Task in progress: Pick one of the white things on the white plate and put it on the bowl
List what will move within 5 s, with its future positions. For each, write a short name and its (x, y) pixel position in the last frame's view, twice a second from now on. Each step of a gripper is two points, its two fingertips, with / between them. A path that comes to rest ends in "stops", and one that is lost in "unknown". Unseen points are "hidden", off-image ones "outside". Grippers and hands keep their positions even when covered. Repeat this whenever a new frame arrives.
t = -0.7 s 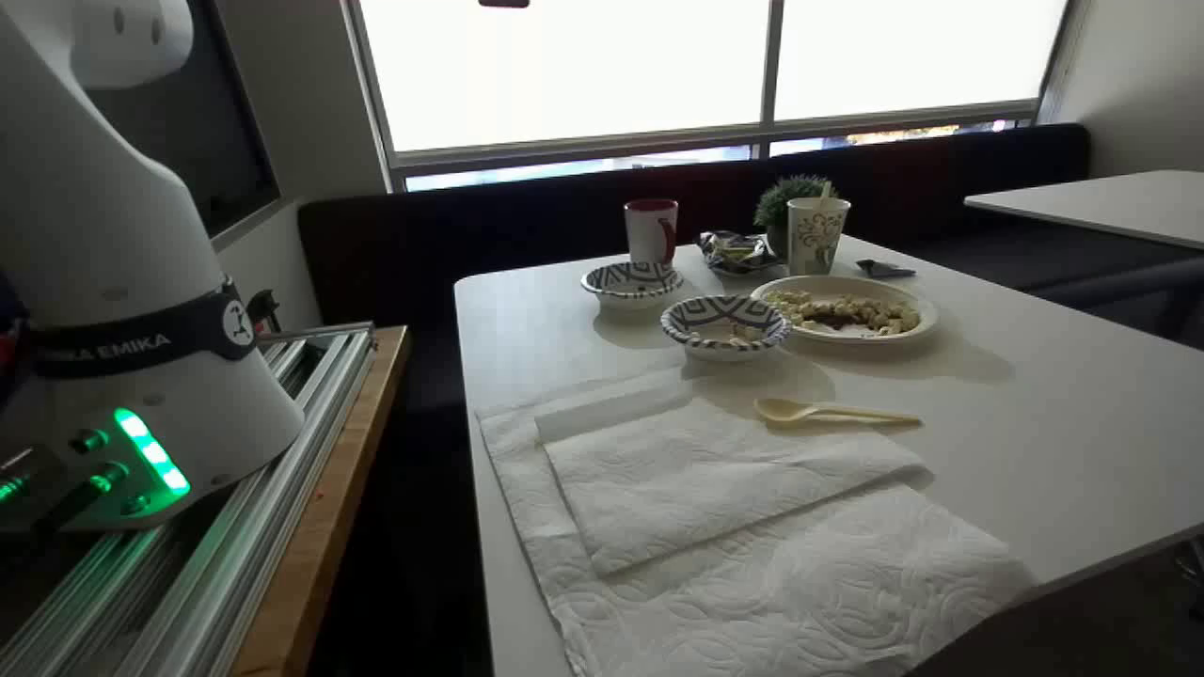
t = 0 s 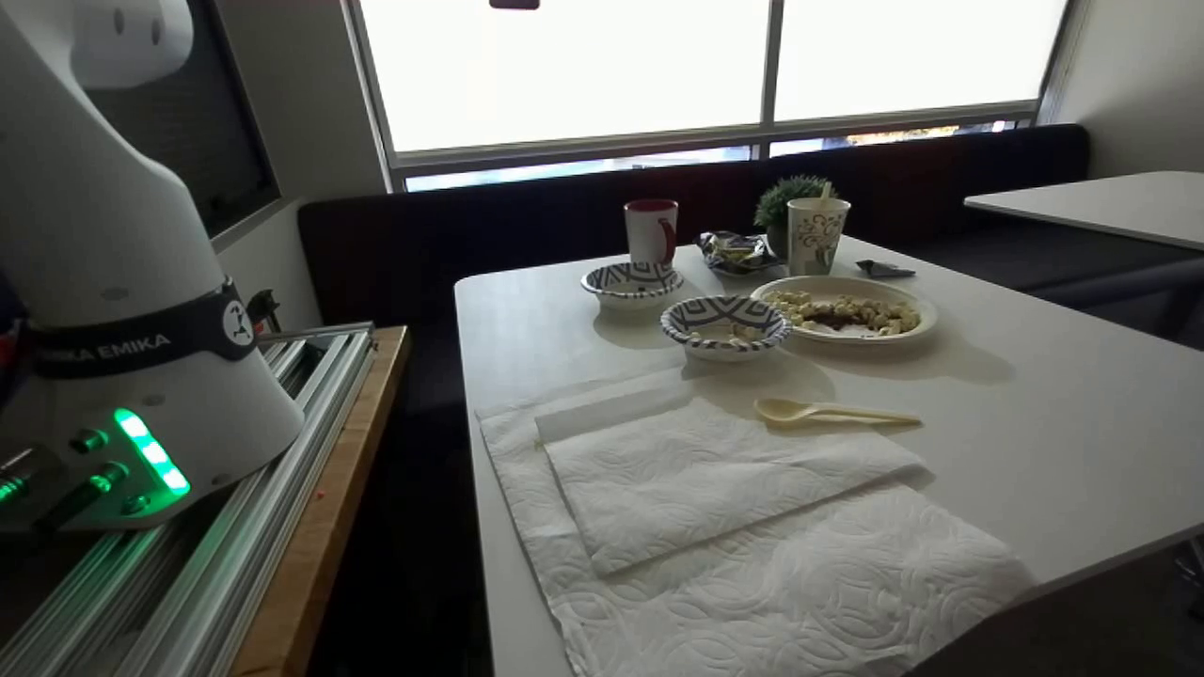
gripper: (521, 5)/outside (660, 100)/(644, 86) (794, 193)/(756, 176) (817, 242)/(783, 222) (801, 271)/(785, 250) (807, 276)/(791, 255) (812, 291)/(796, 267) (816, 302)/(802, 281) (819, 307)/(807, 291) (817, 311)/(806, 297) (810, 315)/(802, 304)

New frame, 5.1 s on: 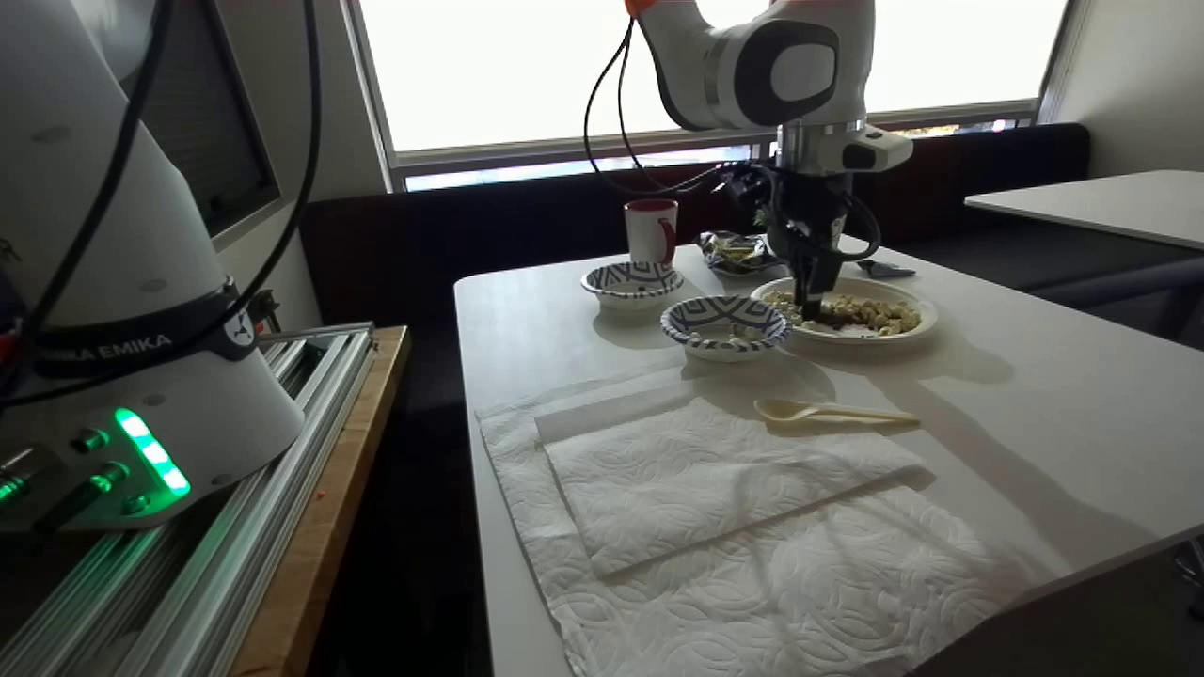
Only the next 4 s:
small white popcorn piece: (807, 310) (807, 310) (811, 312) (810, 302) (801, 285) (769, 275) (734, 312) (722, 336) (722, 337)
gripper: (810, 315)/(803, 305) (812, 316)/(806, 309) (814, 314)/(809, 308) (814, 308)/(811, 304) (807, 290)/(804, 287) (774, 276)/(771, 273) (734, 288)/(731, 285) (734, 284)/(720, 273) (782, 206)/(762, 195)

